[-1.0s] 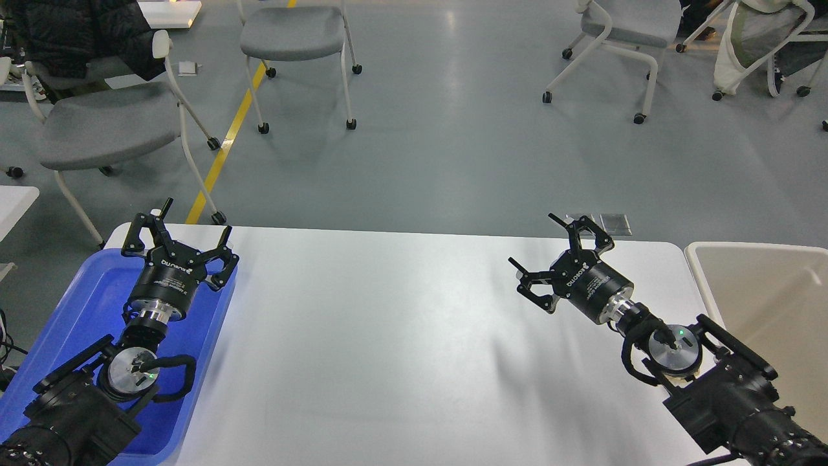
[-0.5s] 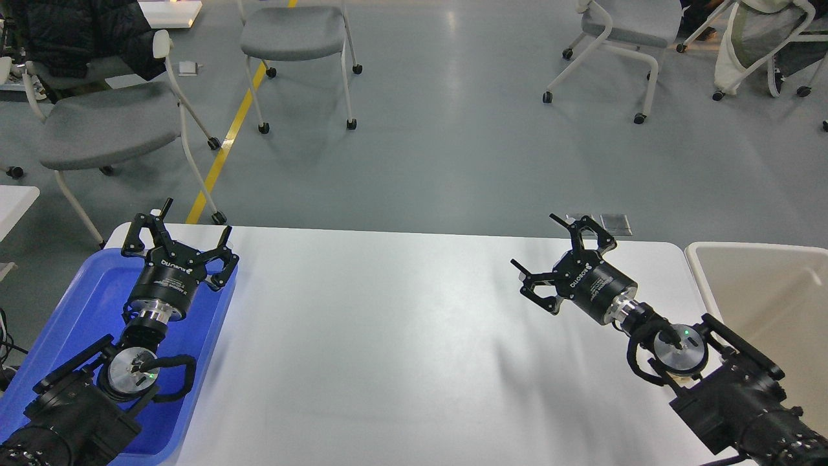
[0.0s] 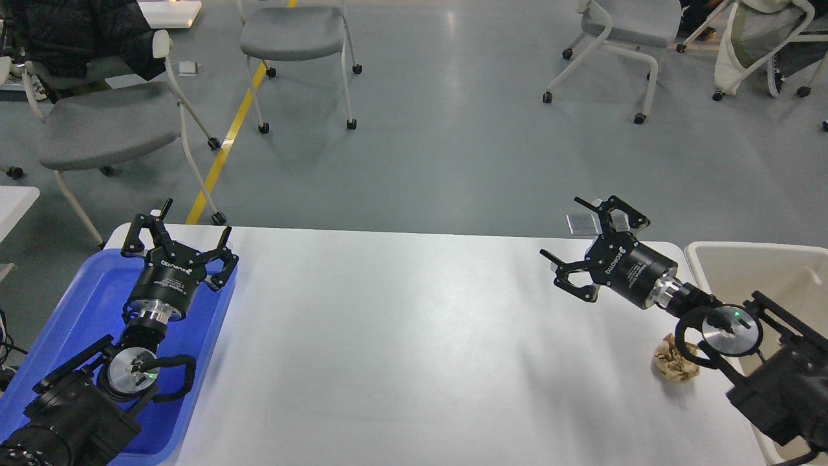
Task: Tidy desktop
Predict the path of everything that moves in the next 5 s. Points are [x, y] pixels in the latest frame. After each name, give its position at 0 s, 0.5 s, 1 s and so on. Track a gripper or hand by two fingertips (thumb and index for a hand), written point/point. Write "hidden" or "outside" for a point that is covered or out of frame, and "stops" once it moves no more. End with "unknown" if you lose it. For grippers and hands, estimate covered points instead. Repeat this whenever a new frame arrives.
crumpled brown paper ball: [677, 359] [677, 359] [677, 359] [677, 359] [677, 359] [677, 359] [677, 359] [677, 359] [679, 357] [732, 300] [781, 247]
human hand (passer-by) on the left: outside outside outside outside outside outside [763, 164]/[767, 178] [554, 88]/[566, 97] [609, 75]/[604, 84] outside outside
robot's right gripper: [584, 196]/[551, 243] [629, 176]/[622, 230] [670, 221]/[708, 252] [682, 265]/[735, 280] [654, 312]/[705, 321] [643, 332]/[693, 339] [647, 340]/[693, 346] [666, 348]/[666, 348] [673, 341]/[673, 341] [715, 295]/[715, 295] [793, 216]/[793, 216]

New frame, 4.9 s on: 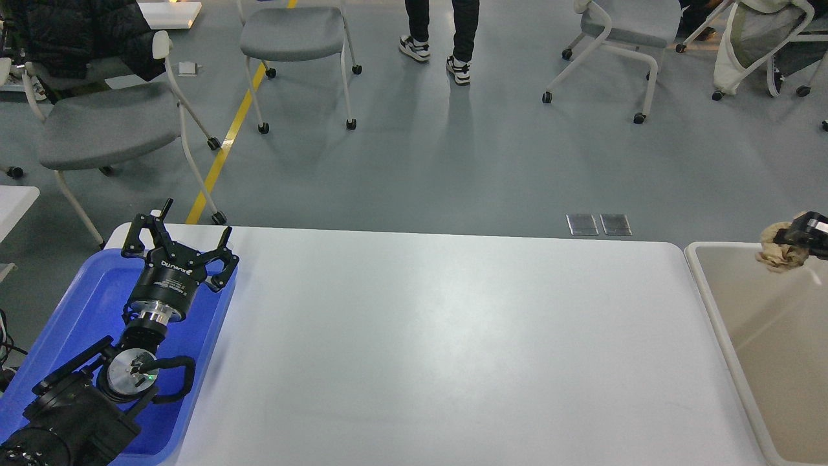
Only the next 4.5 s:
crumpled brown paper ball: [781, 247] hidden hidden [800, 337] [787, 342] hidden hidden hidden hidden hidden
robot's right gripper: [777, 232]/[777, 232] outside outside outside [826, 343]/[802, 369] outside/[798, 372] outside/[800, 322] [787, 152]/[732, 192] [685, 74]/[629, 121] [575, 96]/[526, 140]

